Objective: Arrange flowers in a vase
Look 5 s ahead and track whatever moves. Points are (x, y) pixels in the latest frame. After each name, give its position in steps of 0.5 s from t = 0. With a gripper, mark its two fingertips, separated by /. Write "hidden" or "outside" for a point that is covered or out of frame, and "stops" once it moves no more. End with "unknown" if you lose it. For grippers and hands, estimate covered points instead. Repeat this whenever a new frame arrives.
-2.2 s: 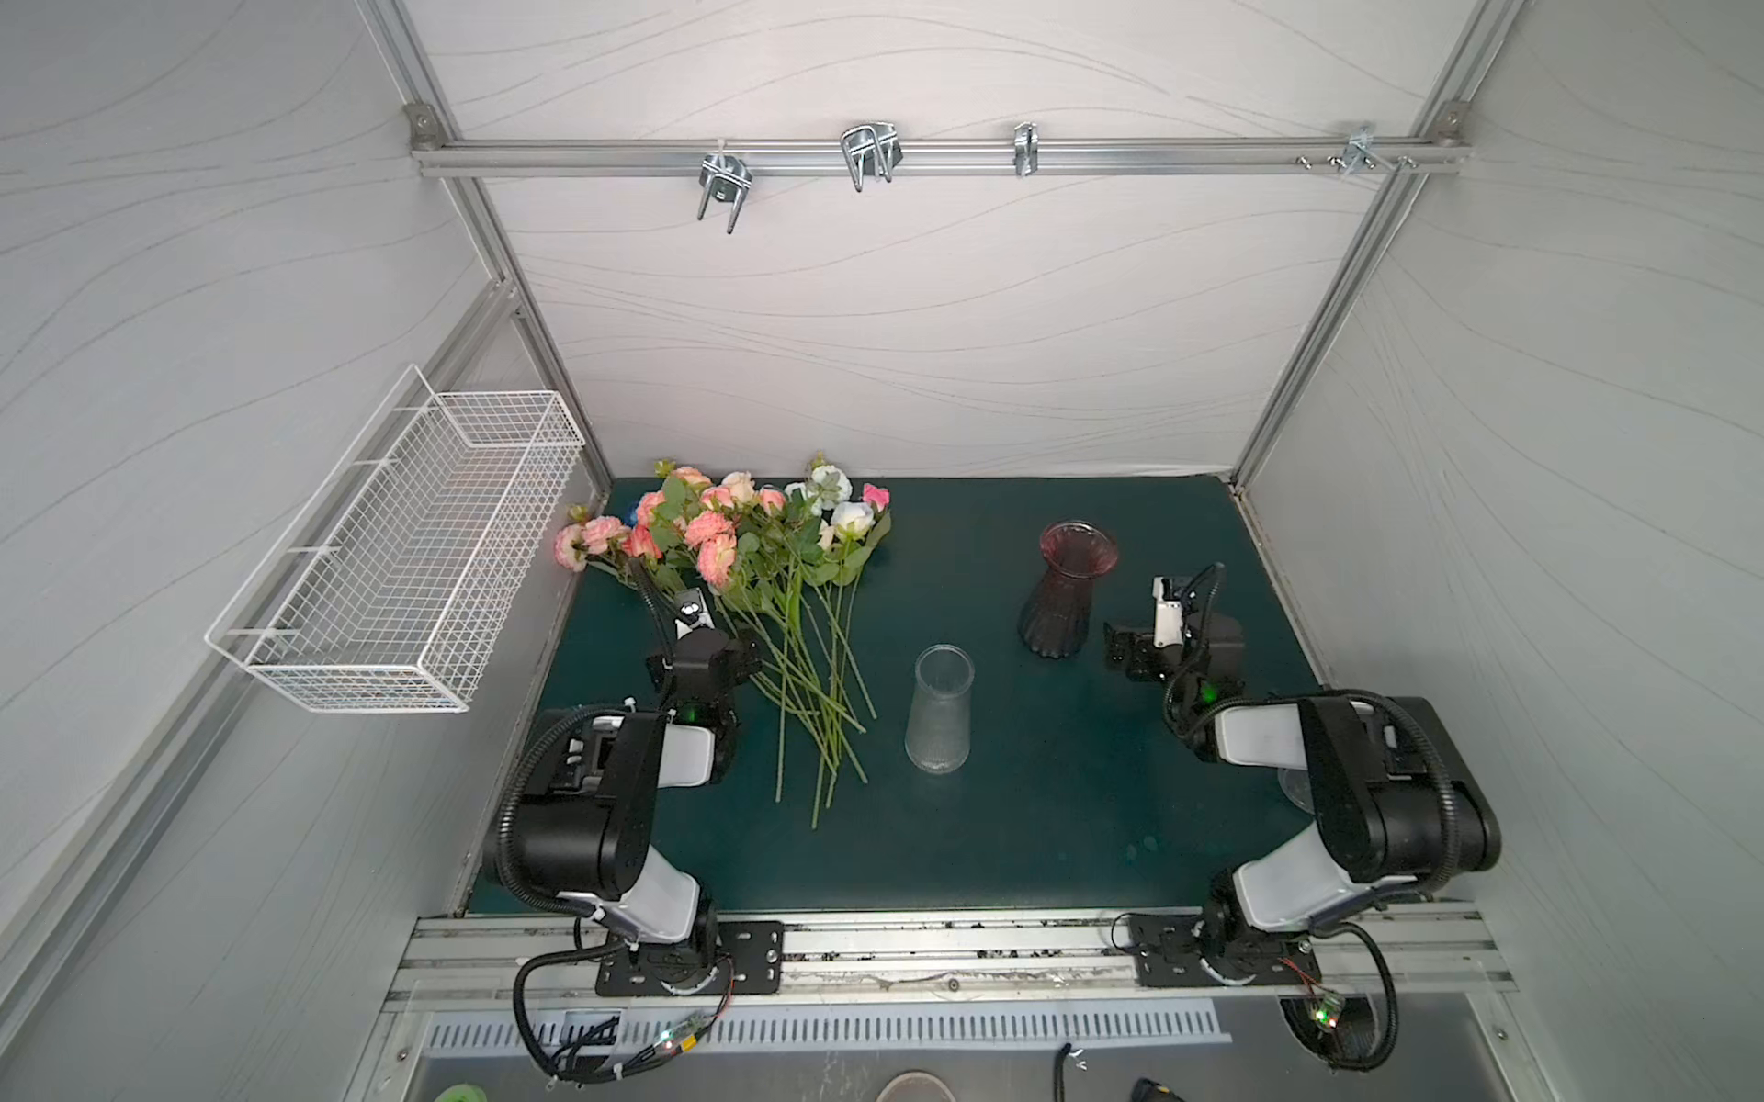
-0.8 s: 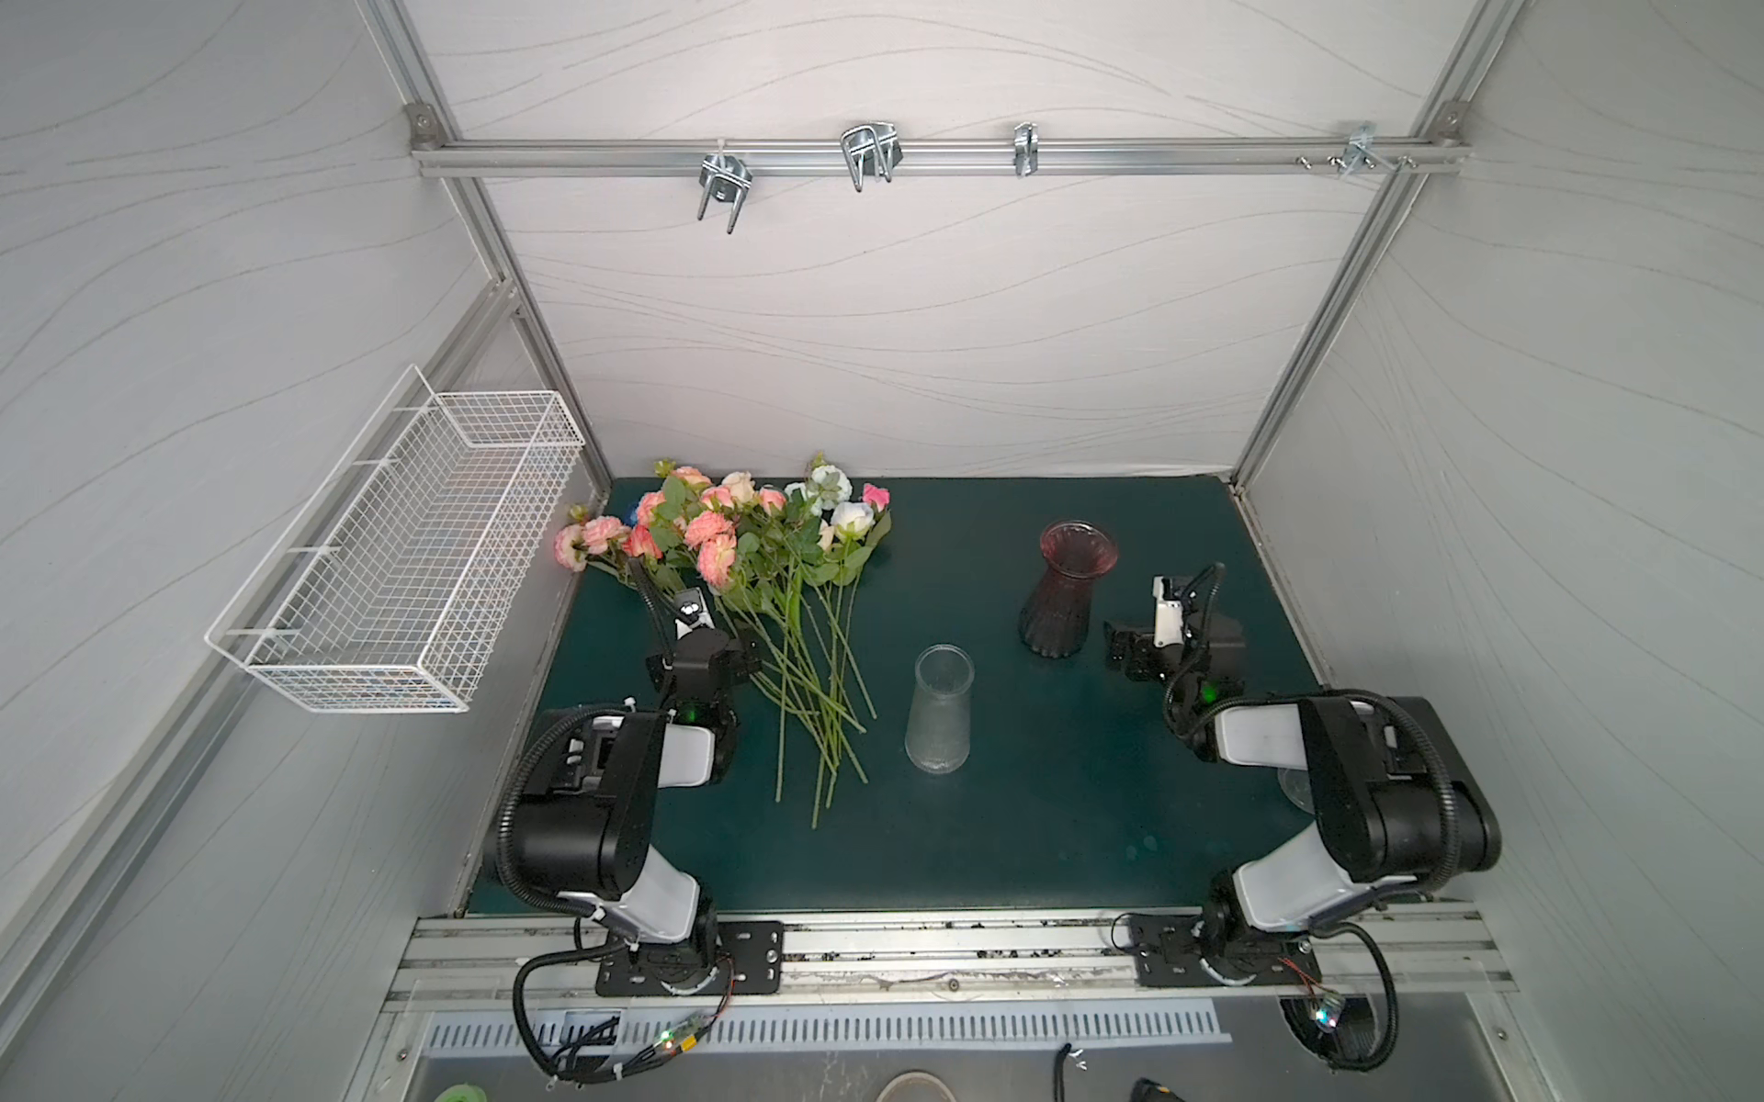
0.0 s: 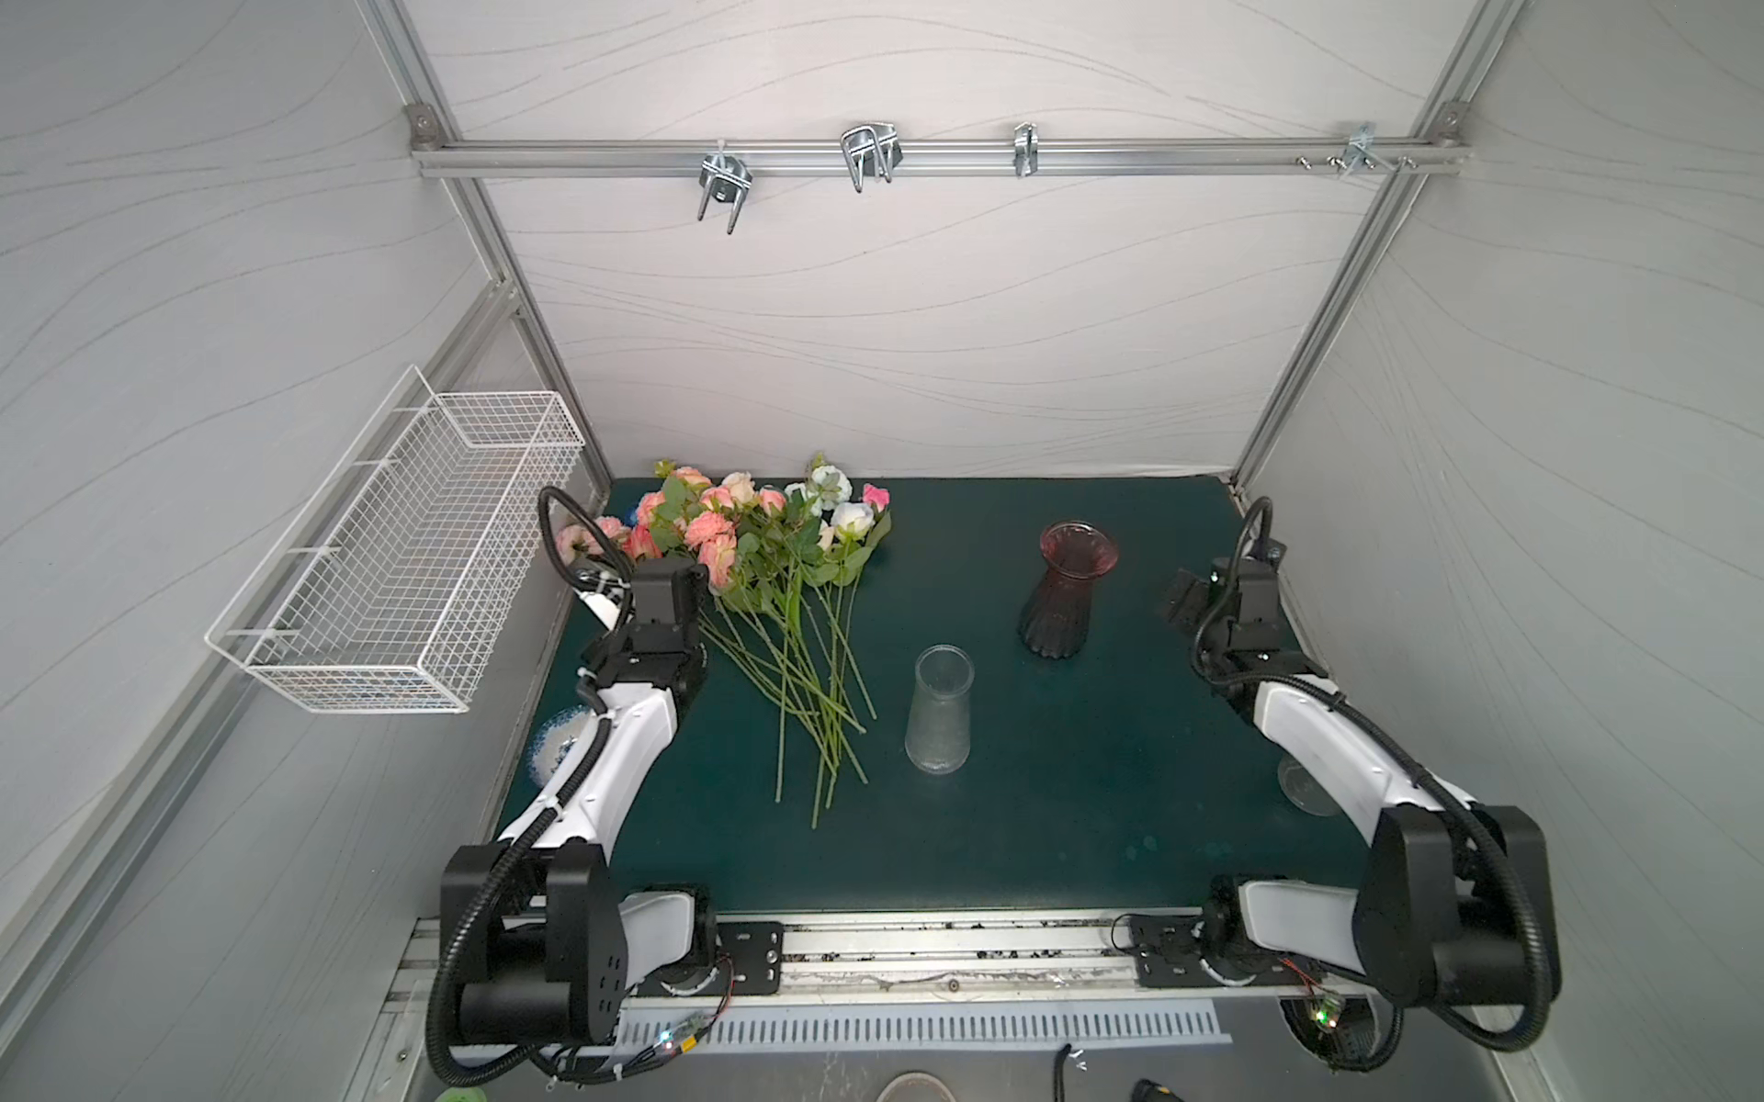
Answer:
short peach peony spray: (730, 584) (730, 584) (730, 584) (730, 584) (730, 584) (730, 584) (727, 532) (782, 434) (932, 382) (961, 436) (955, 510)
left gripper: (675, 612)/(700, 623) (648, 612)/(677, 623) (704, 630)/(732, 623) (748, 635)/(776, 614) (743, 620)/(773, 602) (747, 618)/(767, 606) (761, 586)/(769, 580) (814, 535)/(823, 531) (926, 516)/(936, 516) (946, 559)/(957, 559) (943, 616)/(954, 616)
right gripper: (1177, 576)/(1158, 612) (1198, 571)/(1171, 605) (1143, 592)/(1127, 627) (1100, 609)/(1092, 645) stops

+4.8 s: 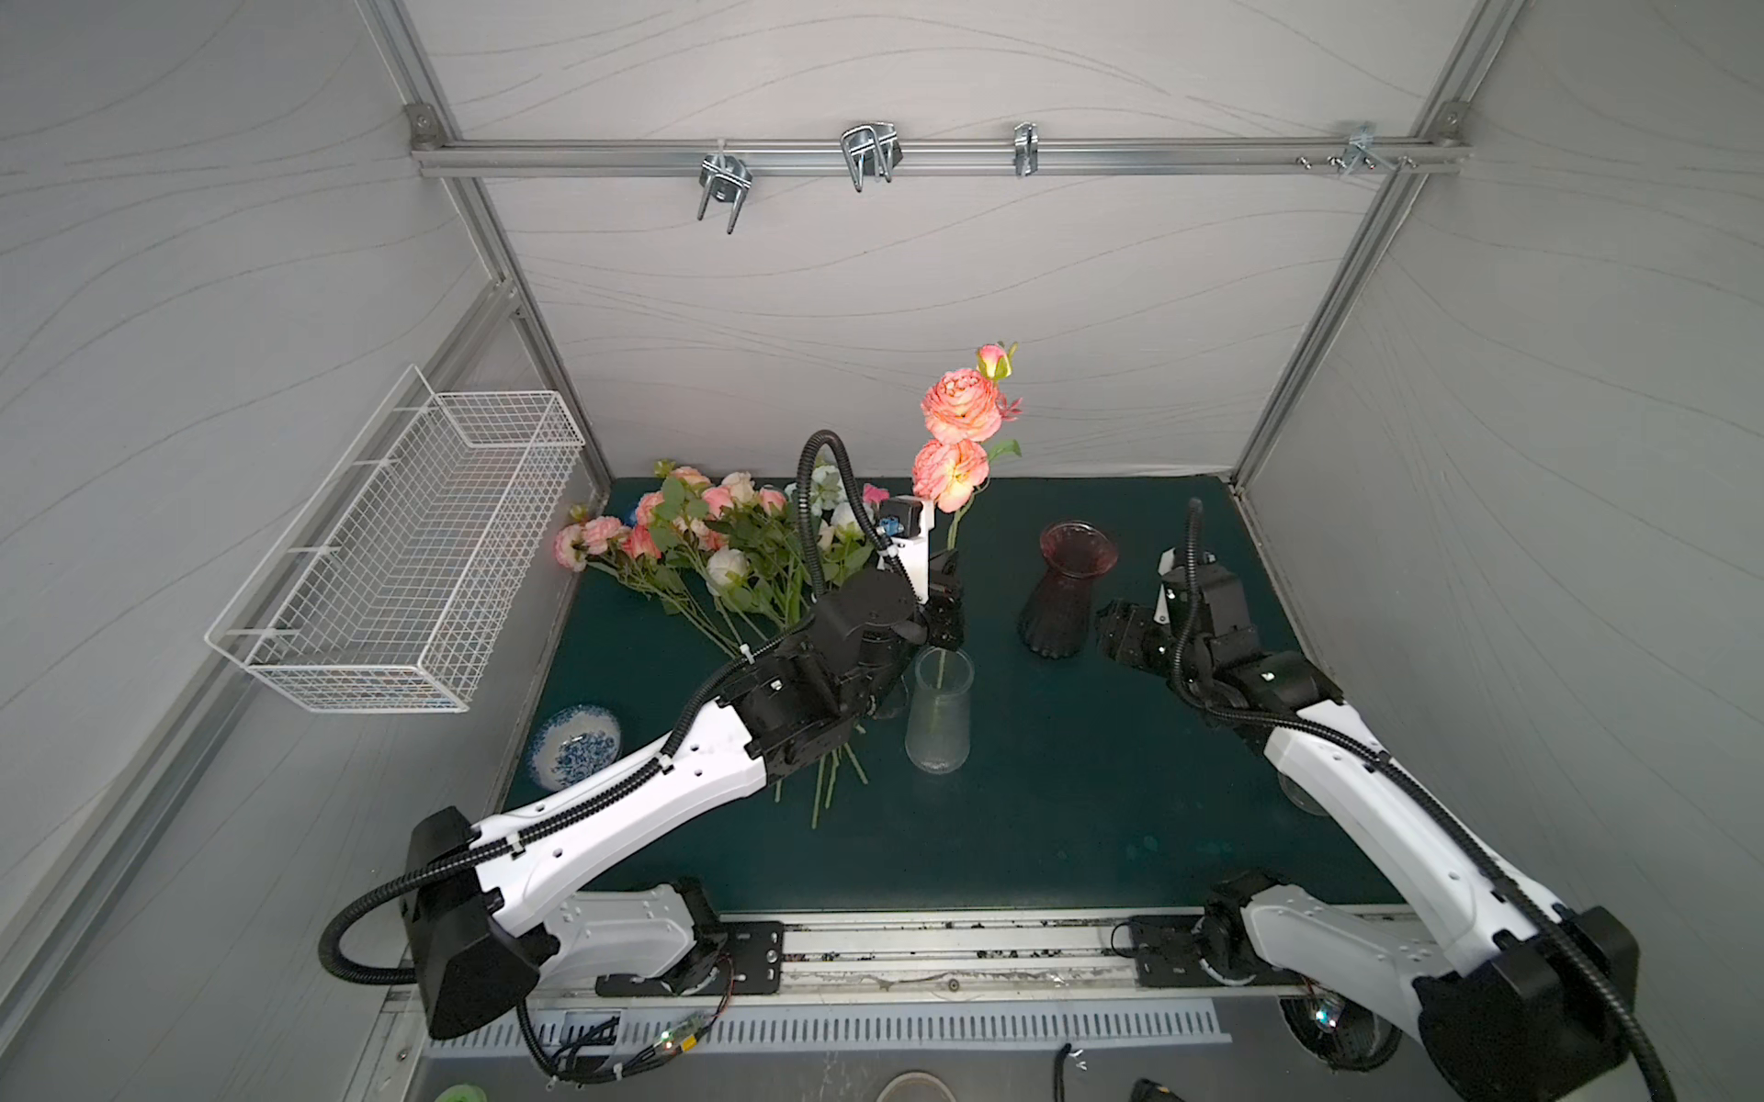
short peach peony spray: (956, 490) (954, 540) stops
tall peach peony spray: (711, 557) (711, 557) (711, 557) (711, 557) (711, 557) (711, 557) (706, 555) (685, 513) (646, 412) (761, 307) (846, 248)
left gripper: (943, 595)/(954, 595) (943, 647)/(954, 647) (918, 653)/(937, 669) (763, 650)/(794, 661) (730, 636)/(761, 620) (725, 619)/(757, 600) (726, 601)/(747, 588) (731, 589)/(739, 583) (733, 587)/(741, 582) (804, 519)/(815, 517) (872, 462)/(883, 465)

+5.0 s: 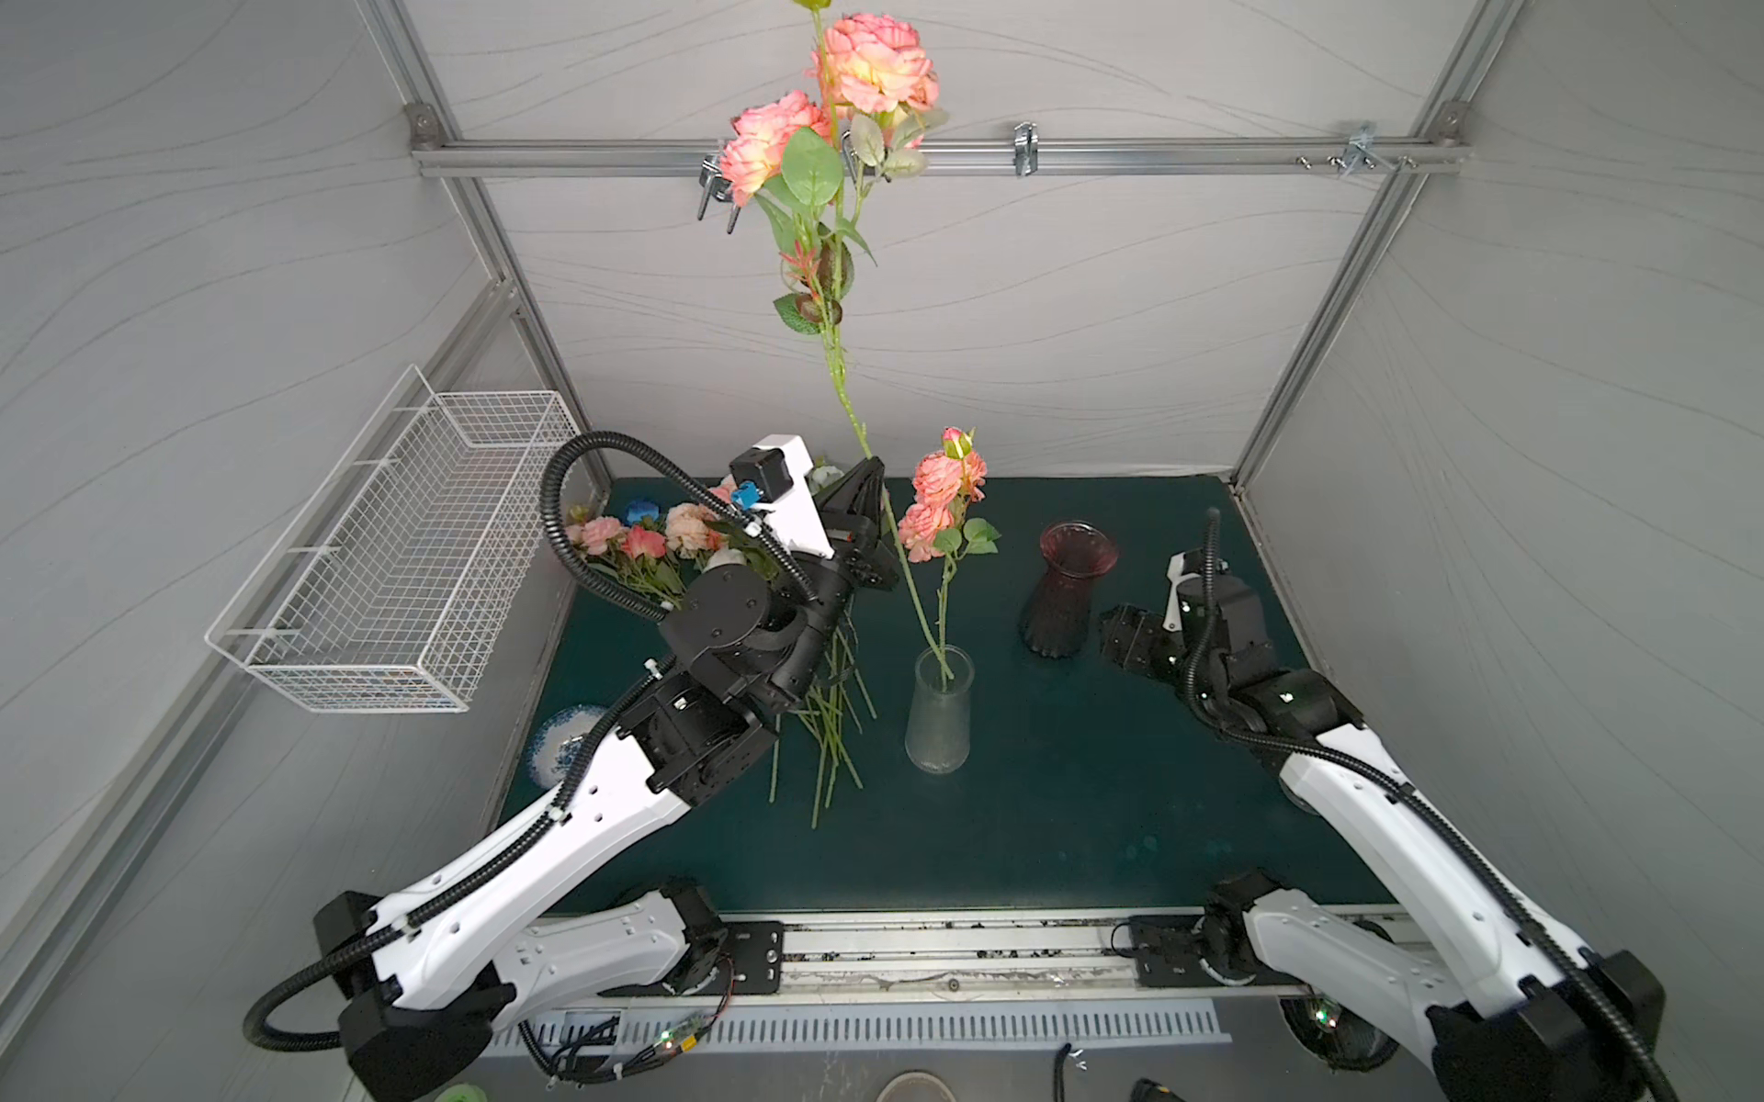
tall peach peony spray: (843, 248) (877, 253) (909, 324) (943, 397) (934, 440) (930, 466) (932, 480) stops
left gripper: (871, 463)/(882, 466) (887, 457)/(899, 460) (901, 506)/(912, 508) (915, 562)/(926, 562) (915, 612)/(926, 612) (914, 647)/(929, 651) (902, 658)/(921, 681) (837, 633)/(858, 675) (749, 618)/(780, 627) (756, 613)/(786, 597) (796, 589)/(825, 570)

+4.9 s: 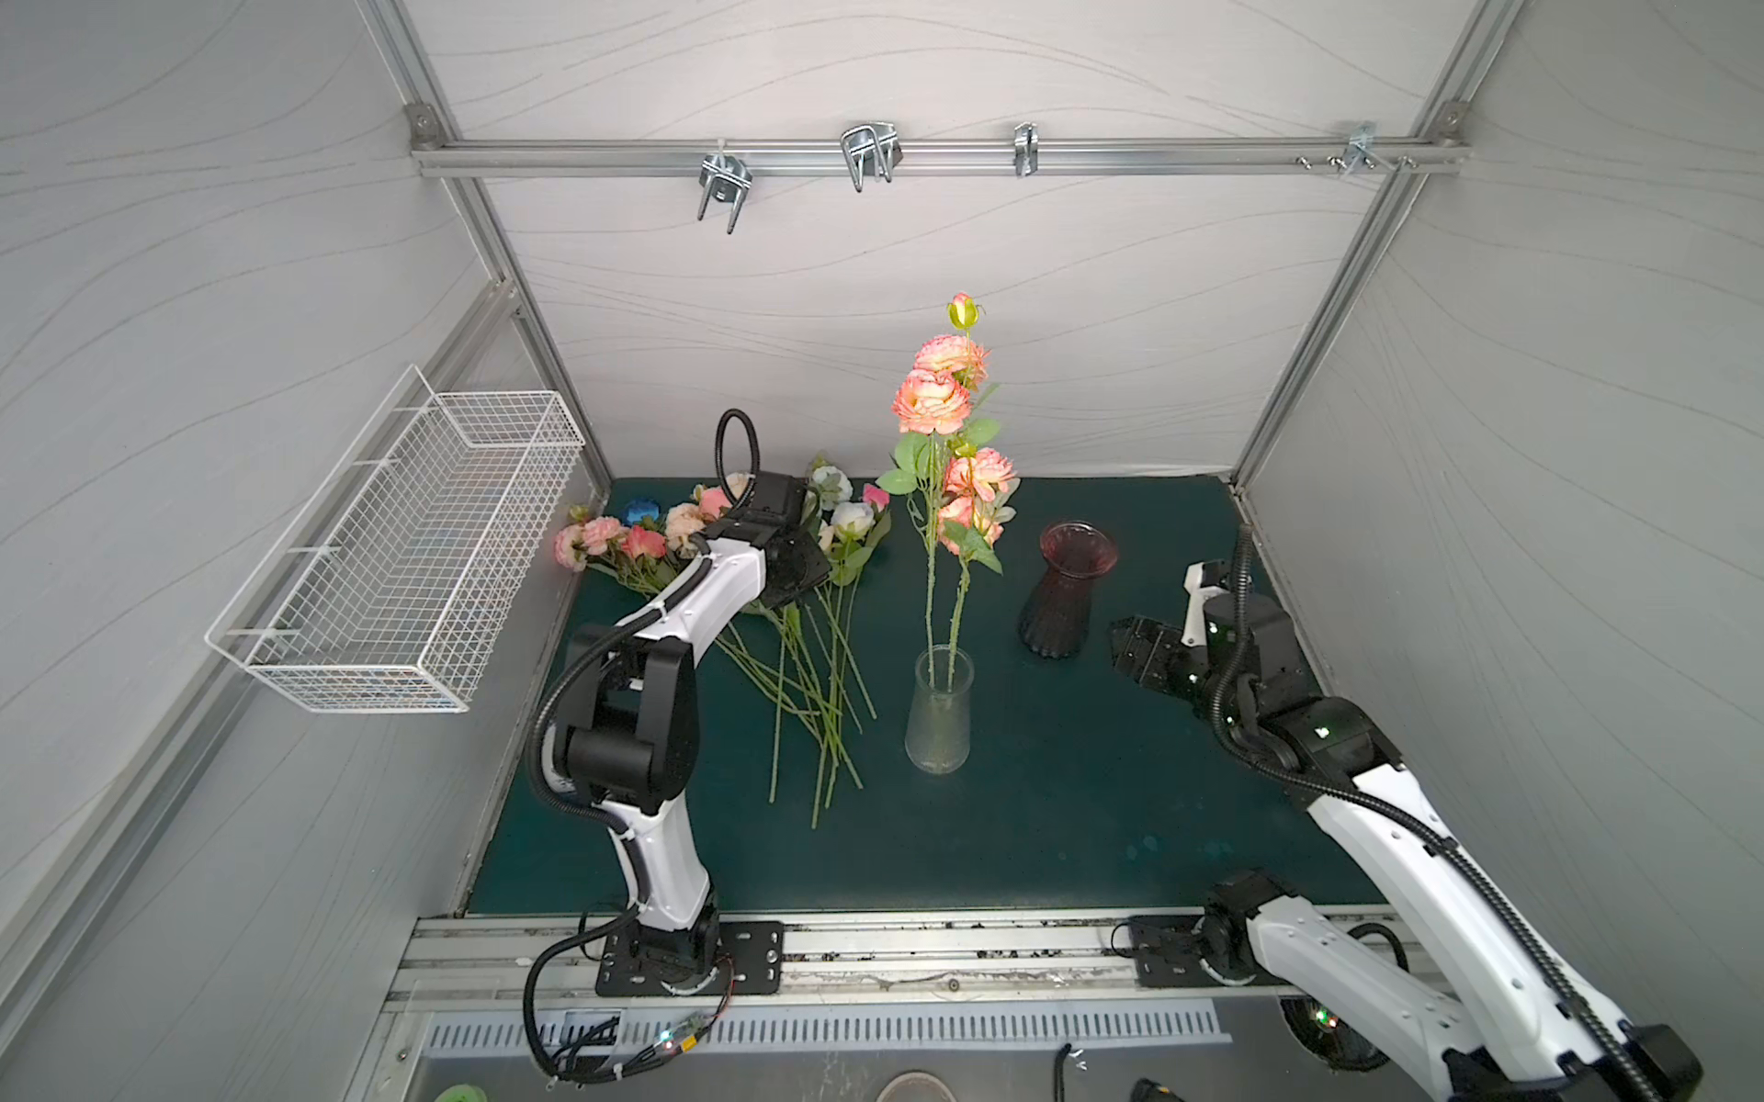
pink rose: (769, 570) (766, 570) (766, 570) (768, 568) (746, 526) (718, 463) (763, 466) (908, 564) (956, 586) (1080, 512) (1155, 443)
left gripper: (797, 587)/(827, 568) (791, 606)/(816, 590) (797, 590)/(824, 573) (800, 591)/(815, 582) (793, 569)/(801, 564) (785, 550)/(795, 549) (819, 601)/(824, 609) (890, 711)/(891, 719) (917, 731)/(922, 756) (816, 690)/(854, 720) (705, 669)/(766, 689)
right gripper: (1113, 620)/(1111, 656) (1116, 623)/(1113, 658) (1116, 623)/(1113, 658) (1114, 623)/(1112, 658) (1113, 623)/(1111, 658) (1115, 625)/(1115, 664) (1102, 612)/(1127, 669) (969, 639)/(969, 695) (928, 648)/(926, 672) (1020, 568)/(1018, 576) (1085, 481)/(1083, 489)

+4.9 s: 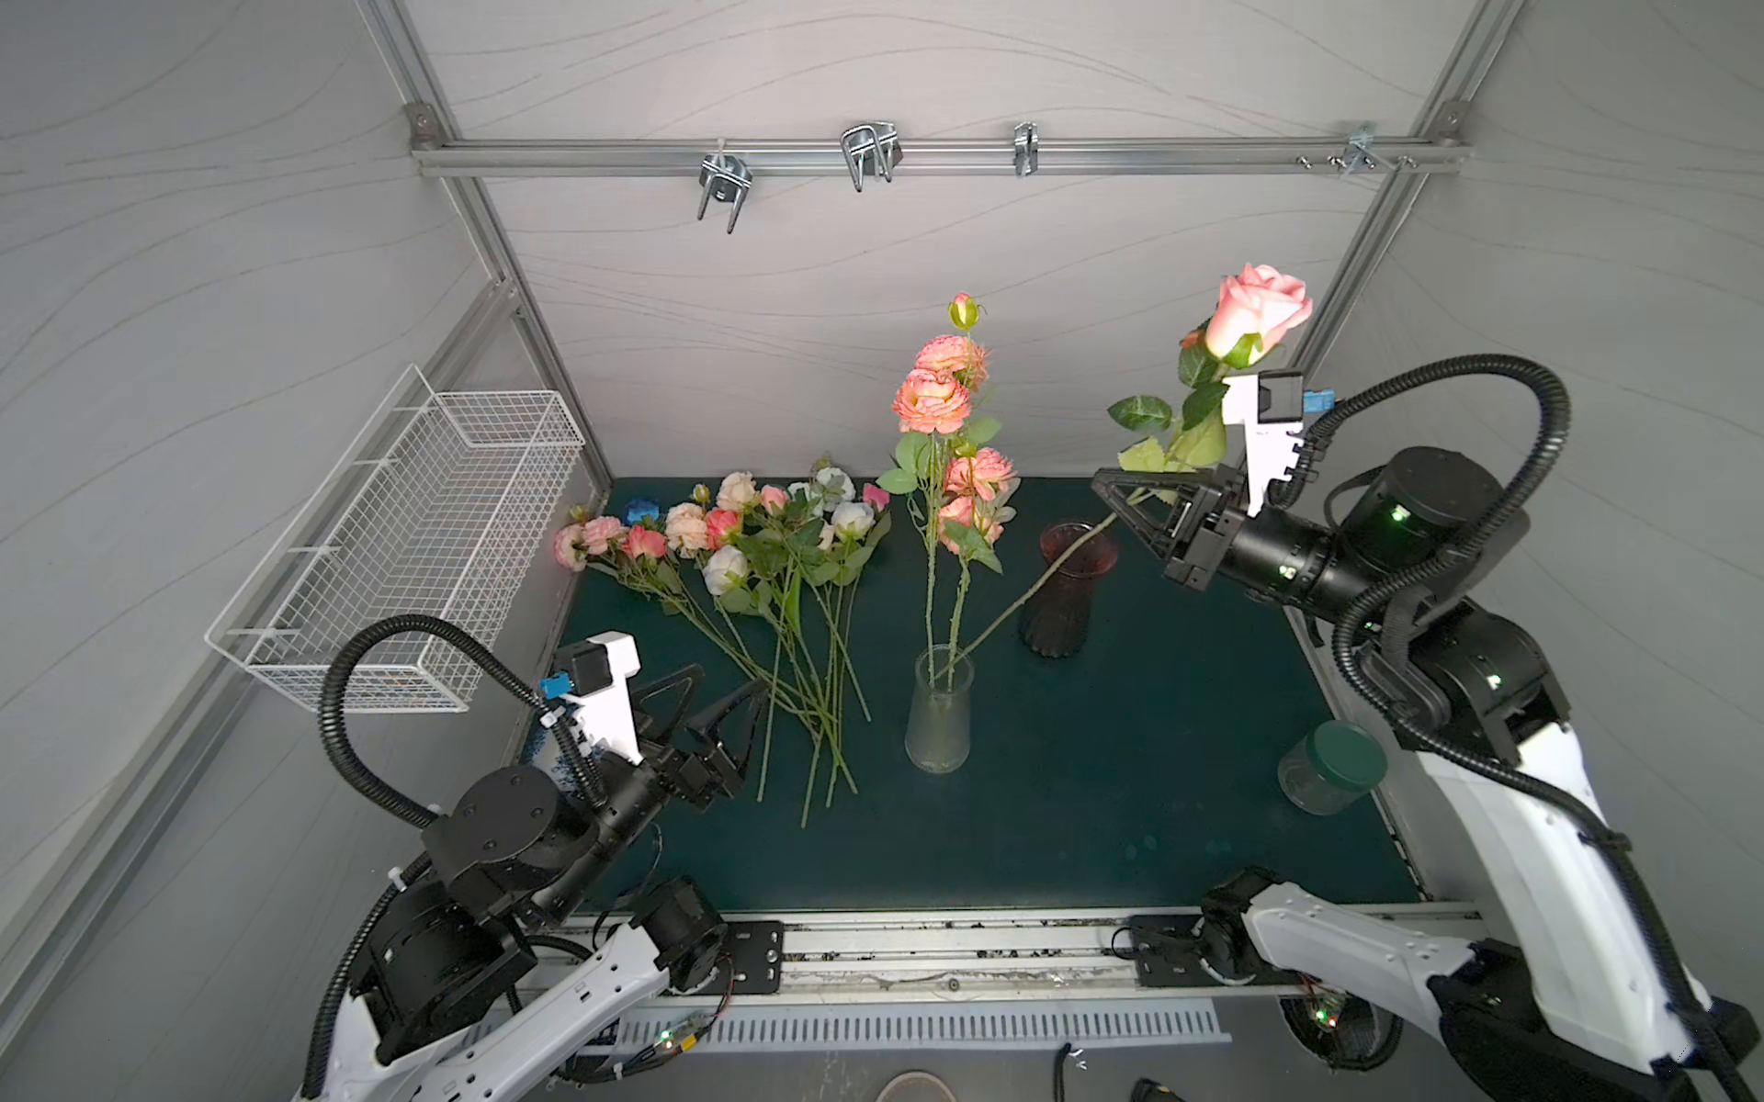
pink rose: (1169, 438) (1100, 462) (1008, 524) (965, 559) stops
cream rose: (786, 565) (786, 565) (786, 565) (786, 565) (786, 565) (786, 565) (784, 566) (764, 543) (721, 487) (700, 429) (778, 469)
left gripper: (706, 669)/(766, 689) (704, 669)/(764, 689) (716, 673)/(775, 687) (741, 683)/(786, 696) (759, 672)/(793, 689) (790, 622)/(821, 618) (813, 595)/(835, 581) (808, 579)/(821, 570) (785, 546)/(793, 541) (777, 559)/(784, 561) (824, 665)/(827, 674)
right gripper: (1094, 477)/(1092, 485) (1049, 496)/(1048, 507) (985, 565)/(985, 576) (978, 621)/(977, 642) (1013, 619)/(1009, 653) (1065, 612)/(1036, 652) (1111, 613)/(1066, 653) (1128, 616)/(1080, 654) (1133, 616)/(1083, 656) (1087, 610)/(1048, 662) (963, 606)/(945, 677)

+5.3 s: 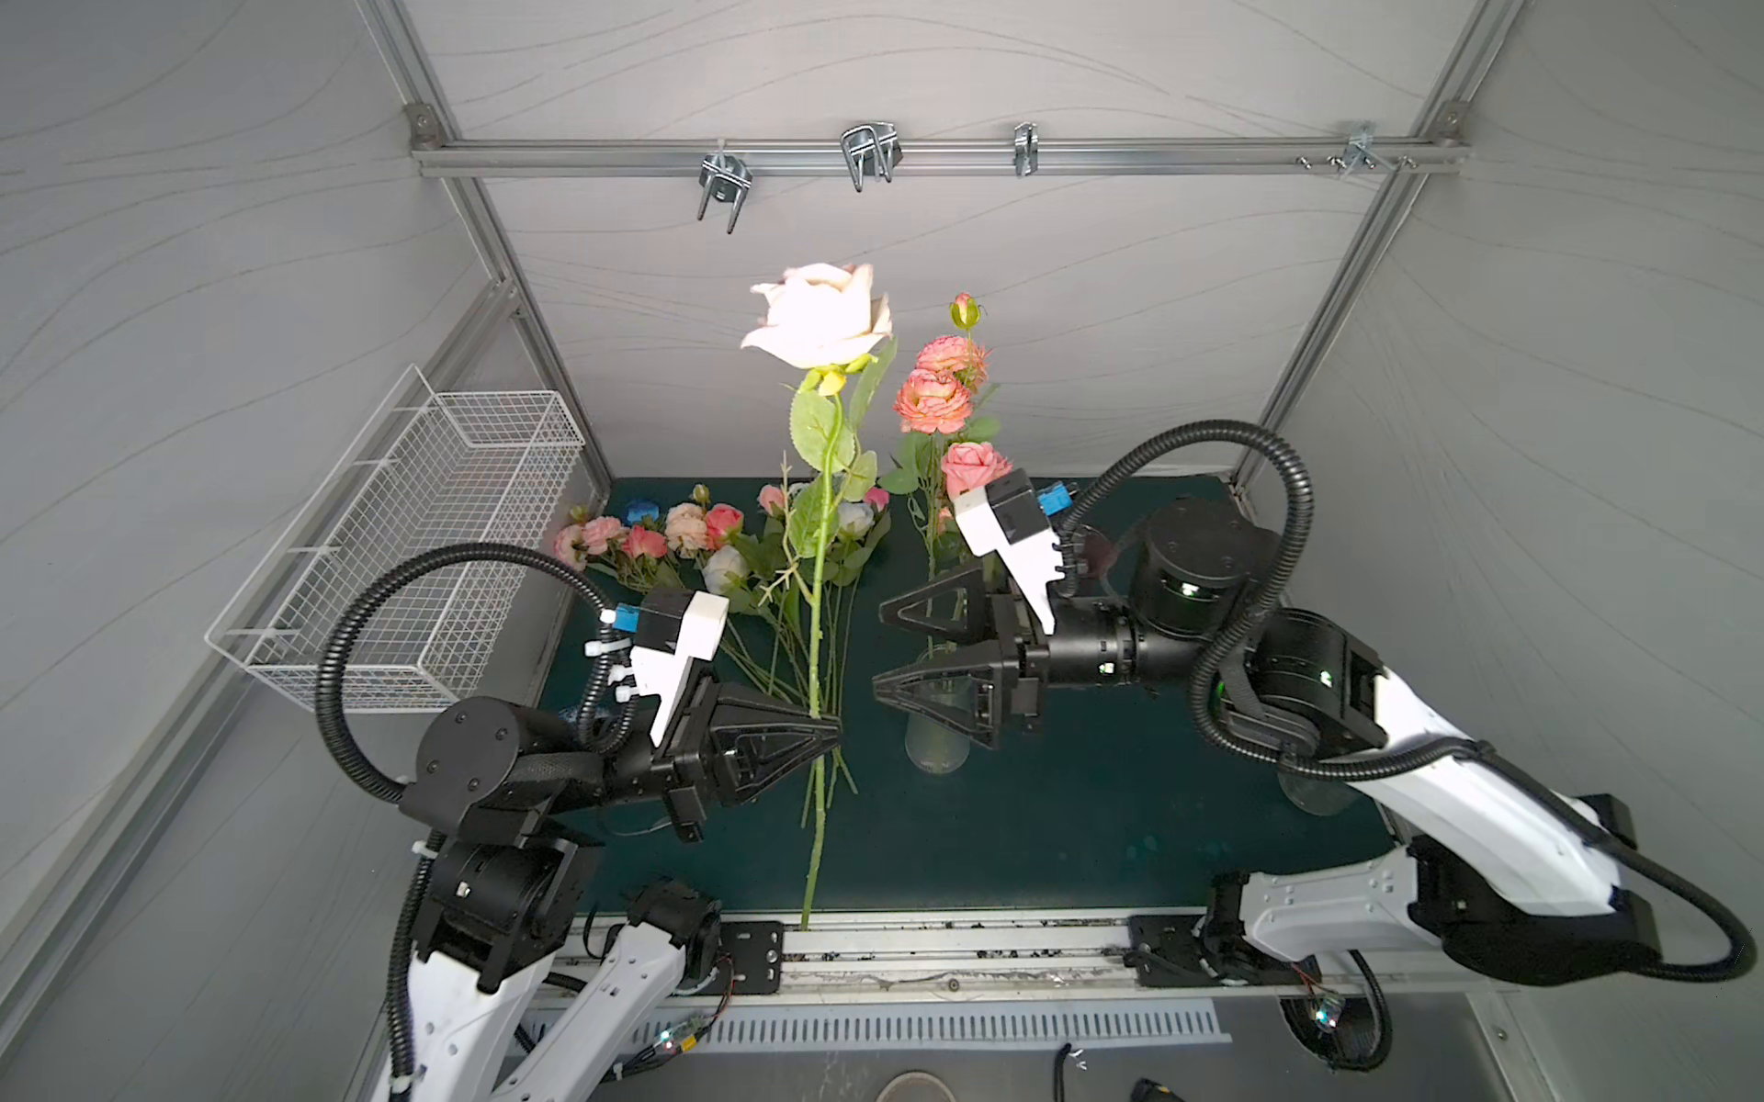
cream rose: (821, 501) (875, 522) (1067, 466) (1235, 415) (1088, 458) (1015, 561) (1043, 570) stops
left gripper: (838, 727)/(838, 736) (864, 736)/(864, 747) (841, 702)/(849, 713) (815, 670)/(833, 681) (776, 677)/(809, 686) (783, 671)/(813, 686) (776, 660)/(808, 684) (761, 647)/(797, 663) (769, 639)/(805, 632) (769, 642)/(805, 624) (763, 653)/(799, 634)
right gripper: (882, 609)/(874, 686) (839, 656)/(836, 670) (979, 578)/(975, 588) (1105, 504)/(1100, 512) (1022, 522)/(1019, 533) (983, 605)/(978, 621) (1017, 610)/(1002, 647) (1046, 609)/(1021, 649) (1079, 615)/(1036, 654) (1096, 618)/(1046, 657) (1100, 620)/(1050, 658)

